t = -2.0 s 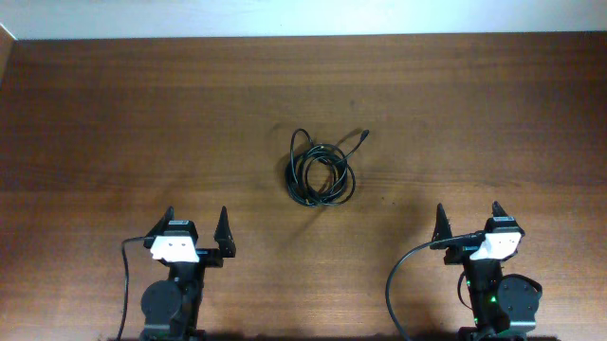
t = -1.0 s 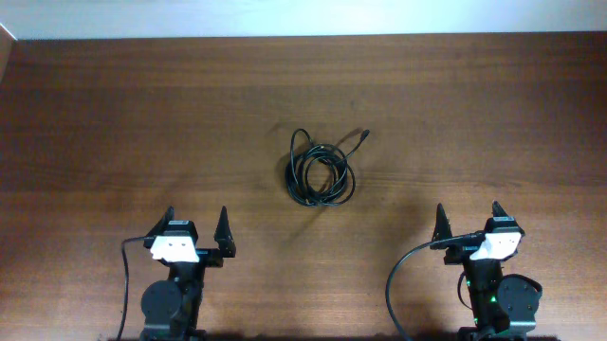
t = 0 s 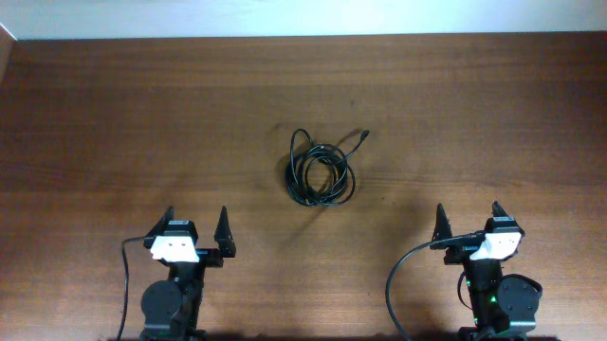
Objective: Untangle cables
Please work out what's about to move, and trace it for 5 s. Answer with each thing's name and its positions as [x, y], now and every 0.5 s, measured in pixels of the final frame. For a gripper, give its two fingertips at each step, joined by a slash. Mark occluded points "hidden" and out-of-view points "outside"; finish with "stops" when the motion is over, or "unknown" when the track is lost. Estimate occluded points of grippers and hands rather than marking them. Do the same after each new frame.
robot's left gripper: [173, 209]/[222, 208] [173, 209]/[222, 208] [173, 209]/[222, 208] [173, 209]/[222, 208] [173, 209]/[222, 208] [181, 208]/[230, 211] [179, 196]/[230, 201] [258, 157]/[299, 181] [254, 116]/[300, 129] [265, 131]/[303, 140] [263, 146]/[300, 154]
robot's right gripper: [442, 206]/[493, 204] [442, 206]/[493, 204] [442, 206]/[492, 204] [432, 209]/[481, 202] [428, 210]/[476, 201] [423, 212]/[470, 202] [424, 202]/[470, 197] [415, 188]/[456, 185] [413, 193]/[456, 183] stops

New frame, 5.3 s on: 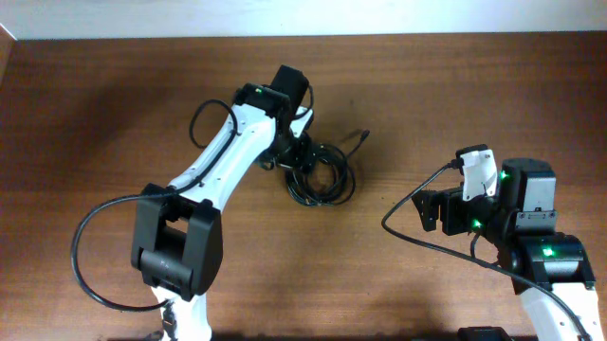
long black cable: [318, 170] [318, 170] [318, 170] [318, 171] [318, 172] [319, 172] [319, 172] [319, 172] [315, 177] [314, 181] [314, 184]
black cable with gold plugs: [321, 175] [321, 175] [321, 175] [321, 176] [321, 176] [322, 177] [322, 177] [322, 177] [319, 181] [318, 186] [317, 189]
thin black cable: [325, 170] [325, 170] [325, 170] [325, 171] [325, 172] [325, 172] [325, 172] [325, 172] [324, 177] [323, 181] [319, 184]
robot's left gripper: [272, 161]/[309, 171] [260, 166]/[297, 176] [259, 178]/[295, 188] [264, 176]/[301, 183] [267, 181]/[304, 191] [264, 176]/[302, 186] [260, 164]/[299, 173] [272, 167]/[299, 172] [288, 171]/[288, 171] [287, 171]/[287, 171] [298, 153]/[298, 153]

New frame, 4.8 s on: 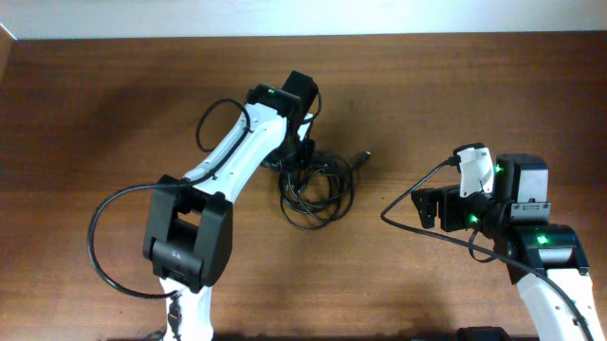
long black cable: [314, 184] [313, 184] [311, 183] [307, 181] [304, 179] stops
black cable with gold plugs: [318, 189] [315, 190] [313, 192] [307, 195] [305, 196] [304, 195] [303, 195] [302, 195] [304, 197] [305, 201] [305, 203]
thin black cable: [322, 184] [316, 185] [312, 187] [307, 190] [305, 190] [304, 190] [303, 190] [302, 190] [303, 192] [304, 194] [303, 196]
robot's left gripper: [290, 171]/[290, 171] [303, 144]/[303, 144] [299, 140]/[299, 140] [295, 123]/[295, 123] [285, 104]/[285, 104] [275, 100]/[275, 100] [275, 100]/[275, 100] [275, 100]/[275, 100] [275, 100]/[275, 100] [275, 100]/[275, 100] [264, 96]/[264, 96]
robot's right gripper: [414, 194]/[458, 186] [379, 204]/[419, 186] [328, 218]/[361, 192] [326, 214]/[359, 188] [314, 218]/[345, 190] [296, 231]/[324, 201] [301, 228]/[317, 211] [304, 221]/[313, 212] [287, 244]/[313, 214] [297, 232]/[297, 232] [330, 191]/[330, 190]

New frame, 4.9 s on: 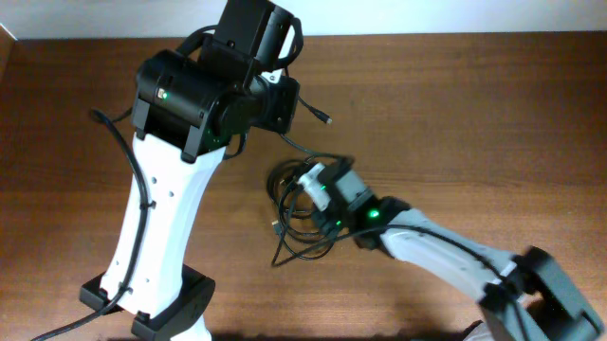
long black cable: [302, 180] [300, 178] [300, 178] [301, 179] [303, 181] [307, 183] [305, 167] [303, 150] [294, 145] [274, 142] [252, 142]
black cable with gold plugs: [305, 203] [305, 204] [305, 204] [309, 205] [313, 207] [319, 204] [401, 170] [484, 137] [509, 122] [481, 119] [475, 119]
thin black cable: [303, 196] [303, 198] [303, 198] [306, 200] [310, 203] [314, 208] [385, 181] [455, 153] [477, 145] [454, 144] [451, 146]
robot's left gripper: [271, 99]/[271, 99] [255, 93]/[255, 93] [255, 93]/[255, 93] [255, 93]/[255, 93] [255, 93]/[255, 93] [255, 93]/[255, 93] [227, 85]/[227, 85] [163, 81]/[163, 81] [164, 81]/[164, 81] [139, 80]/[139, 80] [44, 105]/[44, 105]
robot's right gripper: [317, 203]/[317, 203] [333, 193]/[364, 172] [333, 178]/[370, 157] [336, 189]/[372, 171] [354, 185]/[355, 185] [364, 173]/[364, 173] [439, 121]/[439, 121] [563, 89]/[563, 89] outside [554, 77]/[554, 77] [550, 81]/[550, 81]

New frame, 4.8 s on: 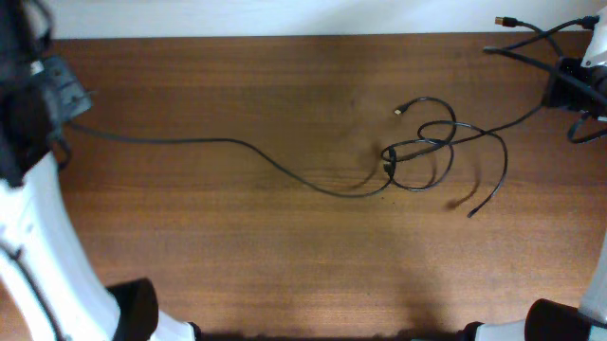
long black cable: [237, 147] [275, 135] [293, 131] [283, 135] [280, 133] [268, 123] stops
robot's left gripper: [41, 102]/[41, 102] [151, 42]/[151, 42] [181, 27]/[181, 27] [144, 71]/[144, 71] [127, 73]/[169, 63] [216, 83]/[263, 83] [301, 123]/[349, 138] [283, 85]/[338, 103] [258, 30]/[324, 43] [256, 130]/[305, 143] [298, 158]/[340, 175]

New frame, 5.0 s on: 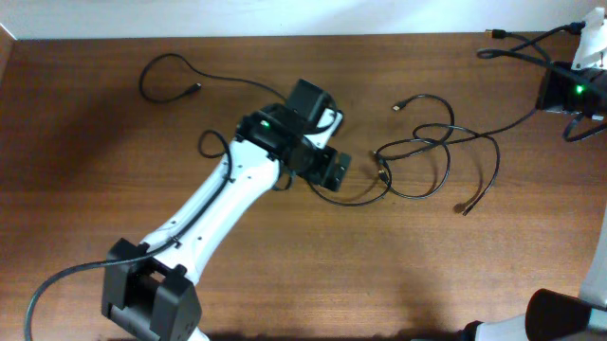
long black cable: [265, 120] [265, 120] [265, 120] [265, 120] [265, 120] [265, 122] [266, 123] [270, 125] [279, 131] [230, 107] [218, 103]
robot's left gripper: [298, 158]/[340, 175] [332, 193]/[366, 223] [336, 183]/[359, 221] [339, 179]/[359, 217] [349, 188]/[366, 225] [354, 196]/[365, 218] [358, 211]/[360, 215] [387, 193]/[387, 193] [393, 180]/[393, 180] [276, 114]/[276, 114] [221, 82]/[221, 82]

